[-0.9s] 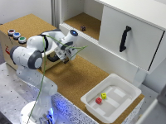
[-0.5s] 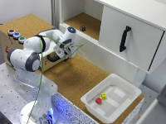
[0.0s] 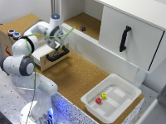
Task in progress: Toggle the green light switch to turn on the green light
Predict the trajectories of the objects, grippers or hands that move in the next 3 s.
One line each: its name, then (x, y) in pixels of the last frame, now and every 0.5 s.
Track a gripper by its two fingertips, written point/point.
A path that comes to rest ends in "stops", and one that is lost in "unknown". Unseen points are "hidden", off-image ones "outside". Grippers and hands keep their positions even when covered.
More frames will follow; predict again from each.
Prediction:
gripper: (62, 44)/(55, 39) (48, 33)/(40, 30) (37, 29)/(28, 28) (30, 30)/(20, 29) (26, 32)/(17, 31) (23, 34)/(21, 33) (23, 34)/(22, 34)

